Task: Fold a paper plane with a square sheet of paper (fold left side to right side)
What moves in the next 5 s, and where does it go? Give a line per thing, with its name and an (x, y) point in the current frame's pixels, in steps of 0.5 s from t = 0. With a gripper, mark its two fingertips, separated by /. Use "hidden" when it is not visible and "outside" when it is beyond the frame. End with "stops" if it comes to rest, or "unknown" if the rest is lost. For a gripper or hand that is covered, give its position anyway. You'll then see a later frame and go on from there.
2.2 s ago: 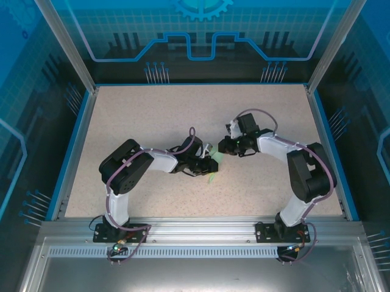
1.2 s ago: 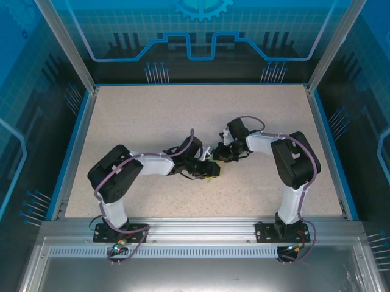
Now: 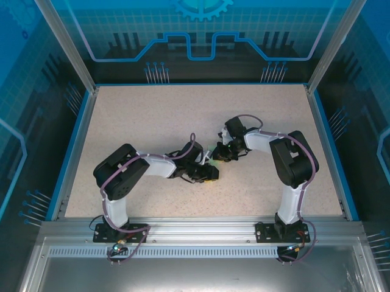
green paper plane: (215, 161) (215, 161) (215, 161) (215, 161) (215, 161) (215, 161) (216, 161) (203, 156) (211, 163) (216, 167) (216, 167)
robot's left gripper: (214, 180)/(219, 179) (213, 185)/(218, 184) (212, 177)/(216, 176) (213, 179)/(218, 178) (212, 180)/(218, 178) (206, 162)/(216, 162) (188, 163)/(201, 163) (174, 157)/(189, 157) (168, 155)/(183, 156) (168, 156)/(185, 157) (167, 158)/(185, 159)
robot's right gripper: (214, 160)/(216, 160) (214, 160)/(215, 161) (214, 160)/(215, 161) (214, 160)/(215, 160) (219, 146)/(221, 146) (224, 143)/(235, 144) (217, 165)/(227, 166) (210, 159)/(210, 159) (223, 172)/(223, 172) (224, 164)/(234, 163) (215, 176)/(223, 175)

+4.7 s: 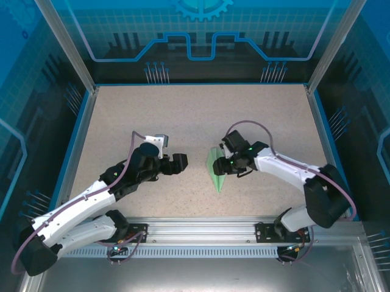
green paper plane: (216, 167) (216, 167) (217, 148) (218, 133) (216, 134) (216, 134) (216, 134) (215, 132) (214, 131) (214, 131) (215, 135)
robot's left gripper: (167, 156)/(185, 157) (166, 158)/(185, 159) (164, 158)/(184, 160) (162, 161)/(182, 163) (152, 152)/(172, 151) (135, 147)/(154, 141) (136, 150)/(155, 144) (136, 151)/(155, 145) stops
robot's right gripper: (217, 170)/(228, 169) (216, 175)/(218, 175) (219, 141)/(219, 141) (218, 141)/(220, 141) (220, 139)/(227, 138) (233, 144)/(246, 142) (215, 138)/(224, 136) (215, 141)/(217, 141) (217, 142)/(217, 142) (213, 137)/(213, 137) (212, 141)/(216, 141)

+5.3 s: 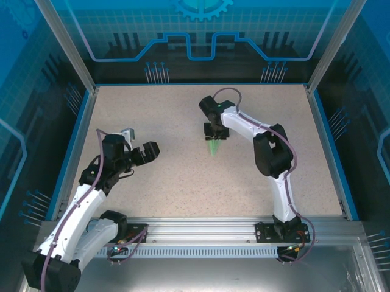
green paper plane: (214, 134) (199, 141) stops
robot's left gripper: (138, 153)/(156, 147) (136, 152)/(154, 145) (144, 153)/(161, 147) (144, 153)/(161, 147) (144, 154)/(160, 148) (144, 155)/(160, 149) (144, 155)/(160, 149) (123, 150)/(143, 144) (117, 149)/(139, 147) (129, 142)/(149, 142) (128, 137)/(148, 137)
robot's right gripper: (211, 139)/(218, 139) (207, 136)/(219, 135) (199, 139)/(211, 139) (190, 136)/(201, 135) (191, 133)/(199, 132) (196, 132)/(201, 131) (195, 132)/(207, 129) (244, 137)/(267, 136) (256, 146)/(277, 144) (251, 139)/(271, 136) (251, 139)/(271, 136)

